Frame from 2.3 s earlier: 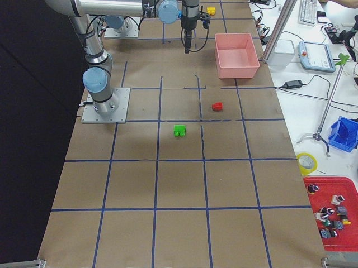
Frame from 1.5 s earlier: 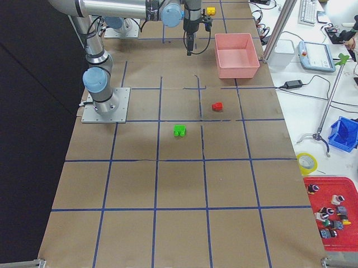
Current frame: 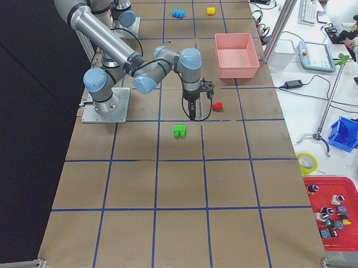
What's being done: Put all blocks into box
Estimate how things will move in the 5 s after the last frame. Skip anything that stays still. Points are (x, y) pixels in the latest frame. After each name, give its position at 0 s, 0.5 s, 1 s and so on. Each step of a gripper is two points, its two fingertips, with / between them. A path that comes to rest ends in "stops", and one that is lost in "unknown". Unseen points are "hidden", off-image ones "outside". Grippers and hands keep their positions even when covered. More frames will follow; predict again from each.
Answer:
green block: (180, 131) (180, 131) (180, 131) (180, 131) (180, 131) (180, 131) (180, 129) (187, 118) (204, 91) (218, 70) (223, 62)
robot's left gripper: outside outside outside outside/(180, 4) (186, 7)/(182, 12) (184, 12)/(180, 17) (183, 13)/(179, 18) (181, 13)/(178, 18) (181, 15)/(178, 18) (182, 13)/(179, 16) outside/(185, 4)
robot's right gripper: (191, 107)/(192, 120) (185, 112)/(186, 126) (181, 119)/(180, 132) (182, 123)/(181, 137) (181, 124)/(180, 138) (180, 125)/(179, 138) (179, 127)/(178, 136) (185, 121)/(185, 130) (204, 95)/(207, 104) (222, 58)/(226, 66) (234, 38)/(238, 46)

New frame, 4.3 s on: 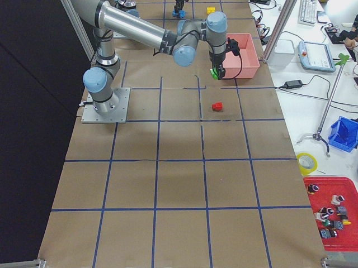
green block: (216, 73) (221, 65) (227, 56) (230, 51) hidden hidden hidden hidden (230, 50) stops
red block: (217, 107) (217, 107) (217, 107) (217, 107) (217, 107) (217, 107) (217, 107) (217, 107) (217, 107) (220, 104) (224, 88)
blue block: (178, 13) hidden hidden hidden hidden (229, 11) (229, 28) (229, 46) (229, 64) stops
robot's left gripper: (181, 14)/(179, 18) (185, 5)/(182, 9) outside outside outside (230, 11)/(232, 15) (233, 30)/(235, 35) (232, 39)/(234, 44) (233, 32)/(237, 39) (231, 8)/(234, 14) outside
robot's right gripper: (217, 70)/(221, 78) (230, 43)/(234, 51) (235, 31)/(240, 40) (235, 30)/(241, 42) (232, 50)/(239, 62) (223, 80)/(228, 91) (222, 96)/(226, 107) (217, 100)/(220, 112) (216, 102)/(218, 112) (218, 104)/(218, 109) (225, 93)/(226, 98)

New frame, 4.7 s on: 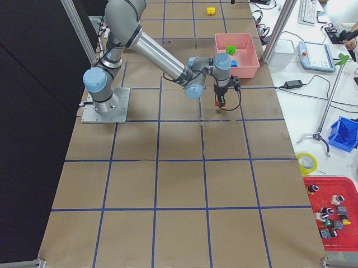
red block: (220, 103) (226, 81) (233, 58) (236, 45) (236, 50) (235, 55) (222, 58) stops
robot's left gripper: outside/(232, 6) outside outside outside/(218, 5) (215, 8)/(214, 13) (213, 10)/(213, 15) (213, 11)/(213, 14) (213, 12)/(213, 13) (213, 9)/(213, 10) (219, 1)/(219, 2) (228, 7)/(228, 7)
robot's right gripper: (219, 103)/(220, 107) (227, 85)/(228, 90) (229, 52)/(231, 58) (237, 39)/(240, 44) (243, 38)/(246, 43) (239, 35)/(247, 44) (238, 36)/(246, 45) (233, 39)/(241, 49) (219, 34)/(226, 46) (194, 33)/(198, 45) (184, 44)/(186, 55)

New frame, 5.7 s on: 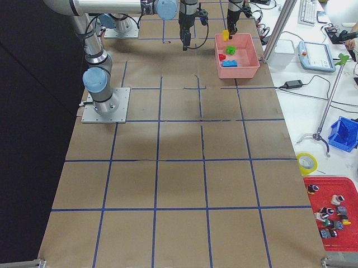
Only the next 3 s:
yellow block: (226, 35) (232, 52) (239, 55) stops
robot's left gripper: (230, 38)/(230, 38) (233, 44)/(235, 47) (233, 27)/(237, 34) outside/(225, 5) outside outside outside

